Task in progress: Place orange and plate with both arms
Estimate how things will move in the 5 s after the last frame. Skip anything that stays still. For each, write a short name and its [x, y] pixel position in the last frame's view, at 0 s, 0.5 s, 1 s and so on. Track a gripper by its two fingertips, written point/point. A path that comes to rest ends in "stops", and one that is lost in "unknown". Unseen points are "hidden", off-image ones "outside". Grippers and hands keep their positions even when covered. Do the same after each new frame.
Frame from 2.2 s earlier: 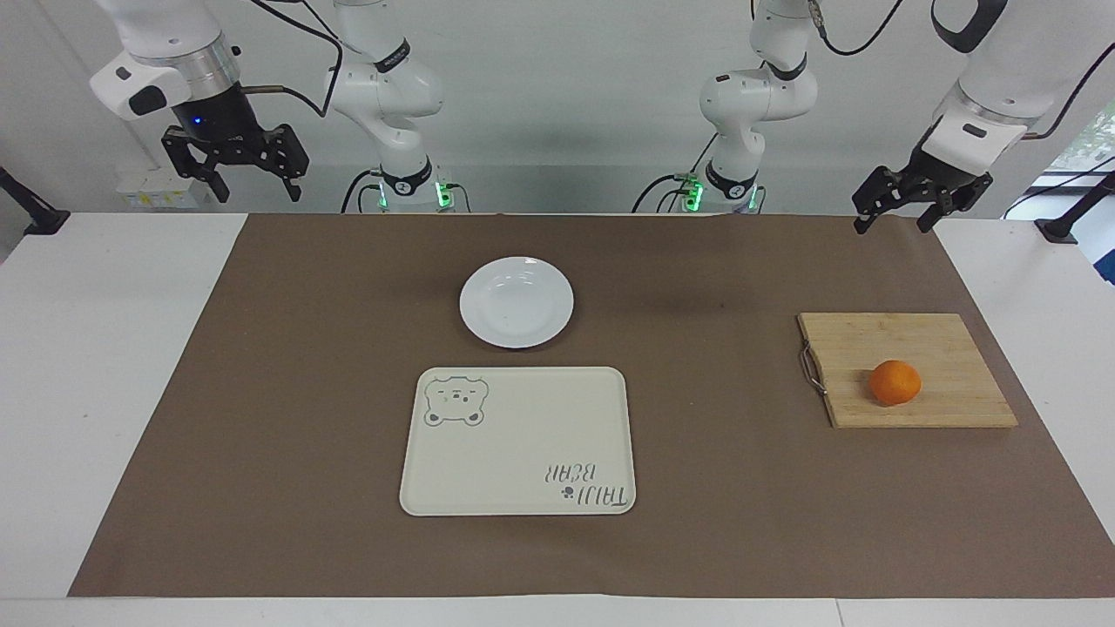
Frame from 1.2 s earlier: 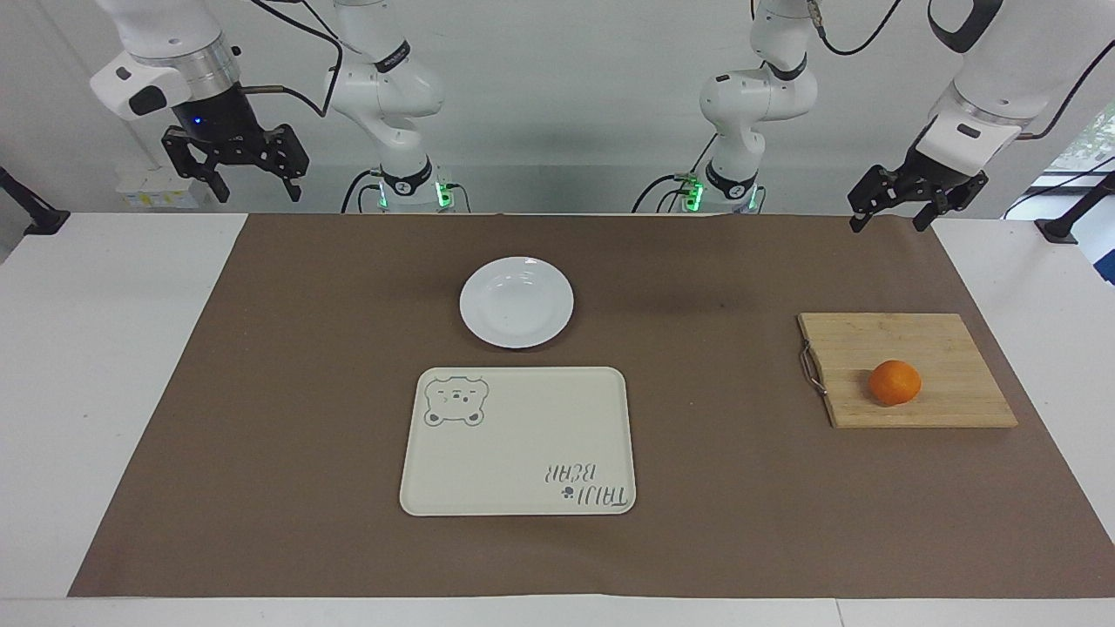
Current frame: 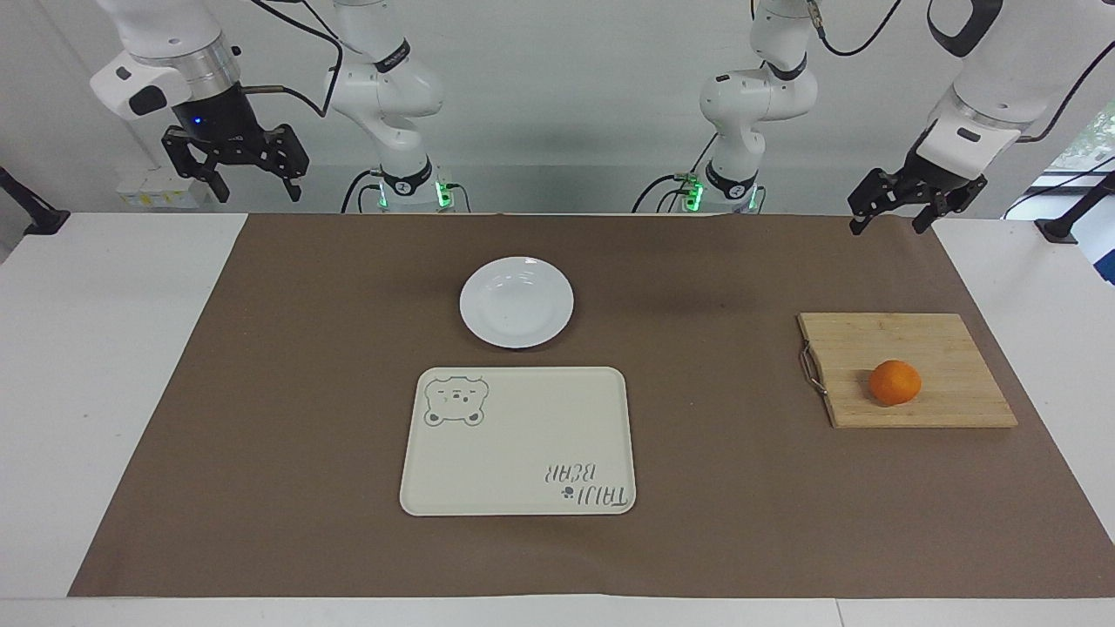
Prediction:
orange: [894, 381] [894, 381] [894, 381] [894, 381] [894, 382] [897, 383] [911, 374] [937, 334] [934, 294] [844, 295] [739, 286]
robot's left gripper: [859, 229]/[918, 226] [887, 272]/[943, 273] [902, 318]/[957, 320] [890, 355]/[942, 359] [880, 381]/[930, 385] [872, 392]/[910, 394] [884, 383]/[924, 386] [910, 342]/[955, 345] [903, 301]/[950, 303] [817, 307]/[863, 305] [713, 295]/[756, 291]

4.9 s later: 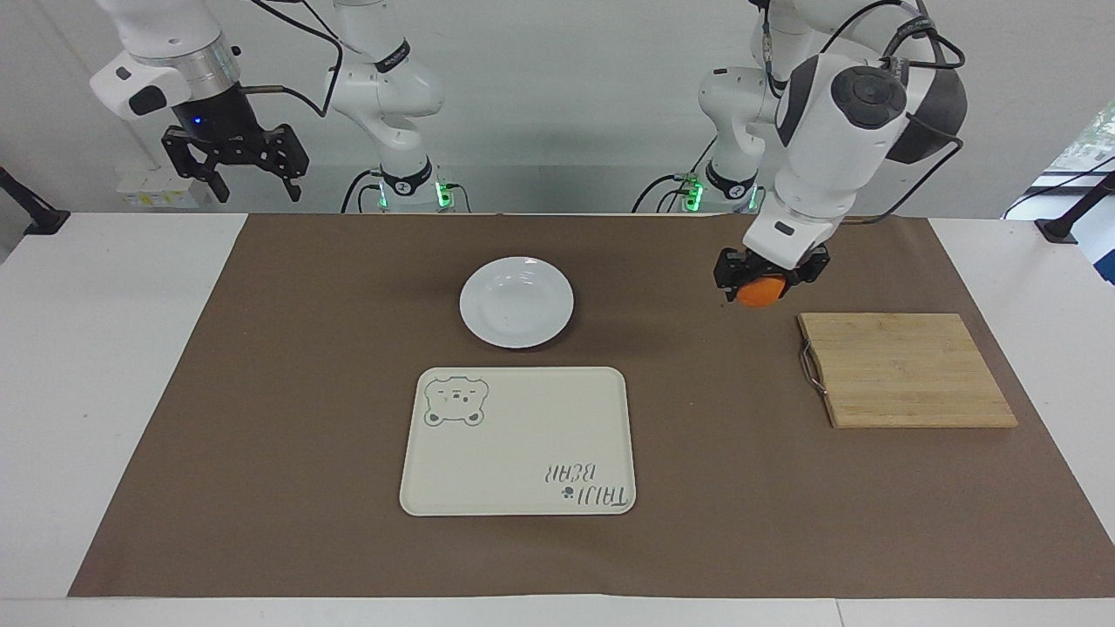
orange: [758, 287] [671, 282] [583, 290] [531, 284] [517, 292] stops
robot's left gripper: [732, 298]/[777, 294] [646, 294]/[688, 290] [561, 305]/[599, 301] [511, 298]/[545, 296] [495, 305]/[530, 303] [529, 303]/[575, 298] [638, 336]/[688, 331] [757, 325]/[814, 326] [817, 299]/[875, 302] [825, 291]/[884, 294] [863, 255]/[923, 257]

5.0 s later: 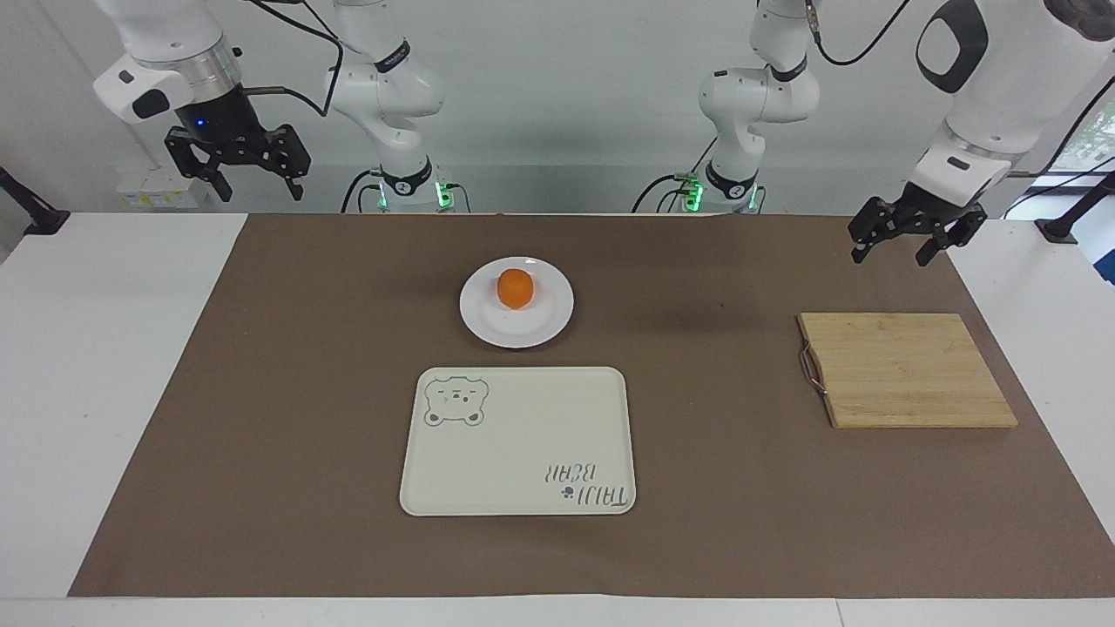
robot's left gripper: [860, 260]/[920, 262] [868, 228]/[930, 231] [854, 233]/[916, 236] stops
robot's right gripper: [230, 196]/[296, 195] [237, 199]/[301, 201] [250, 205]/[312, 206] [318, 244]/[368, 231] [384, 293]/[422, 274] [430, 305]/[461, 286] [453, 309]/[478, 289] [460, 304]/[485, 285] [473, 299]/[481, 293] stops

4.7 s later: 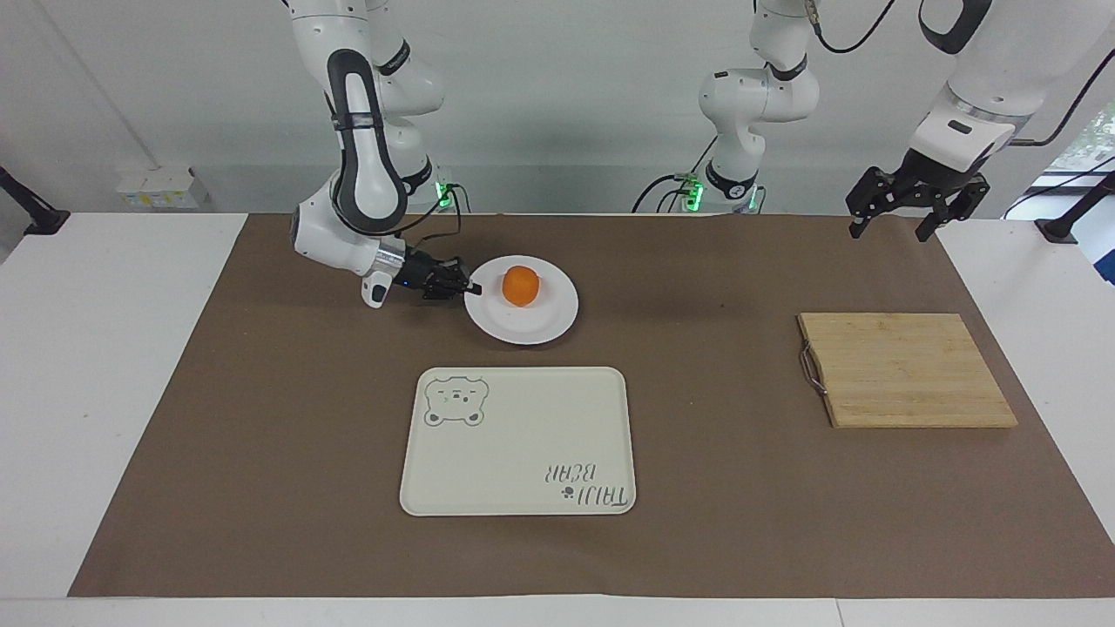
orange: [521, 286] [514, 287] [511, 314] [515, 351] [528, 388] [533, 403] [527, 410] stops
white plate: [521, 300] [516, 302] [512, 331] [514, 370] [528, 403] [531, 420] [527, 425] stops
robot's right gripper: [478, 293]/[479, 292] [471, 289]/[472, 288] [466, 319]/[467, 318] [465, 349]/[466, 348] [480, 383]/[481, 382] [484, 398]/[485, 398] [482, 401]/[483, 400] [478, 407]/[481, 405] [462, 407]/[482, 398] [428, 398]/[458, 386] [364, 372]/[408, 364]

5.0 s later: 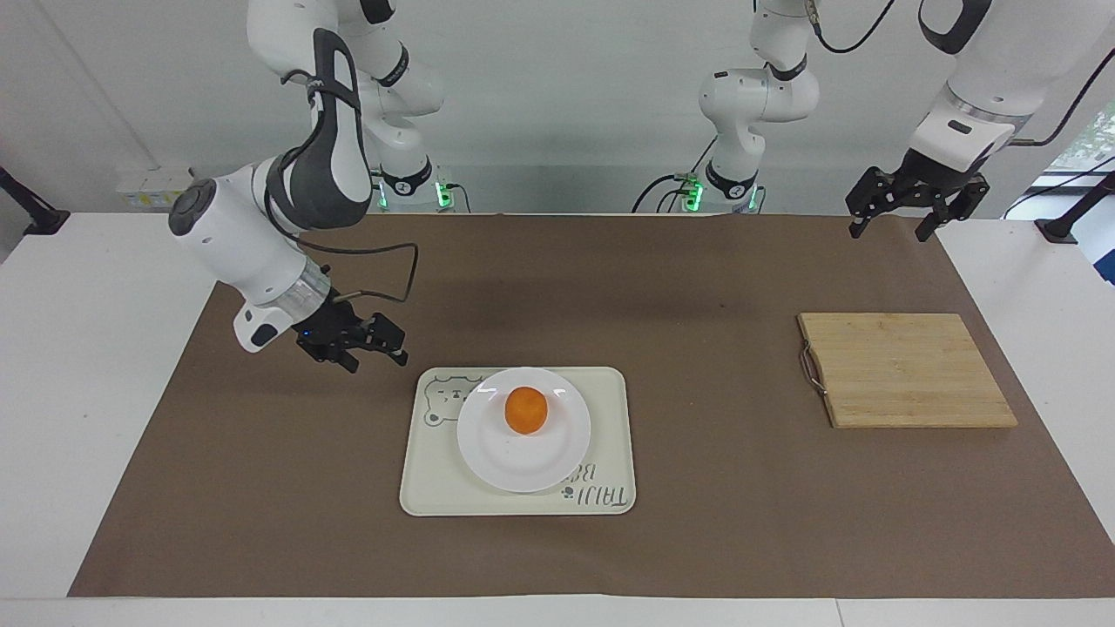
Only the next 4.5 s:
robot's right gripper: [359, 369]/[404, 362] [312, 321]/[363, 319] [280, 270]/[335, 269] [254, 223]/[315, 222] [257, 222]/[318, 221] [258, 216]/[320, 215] stops

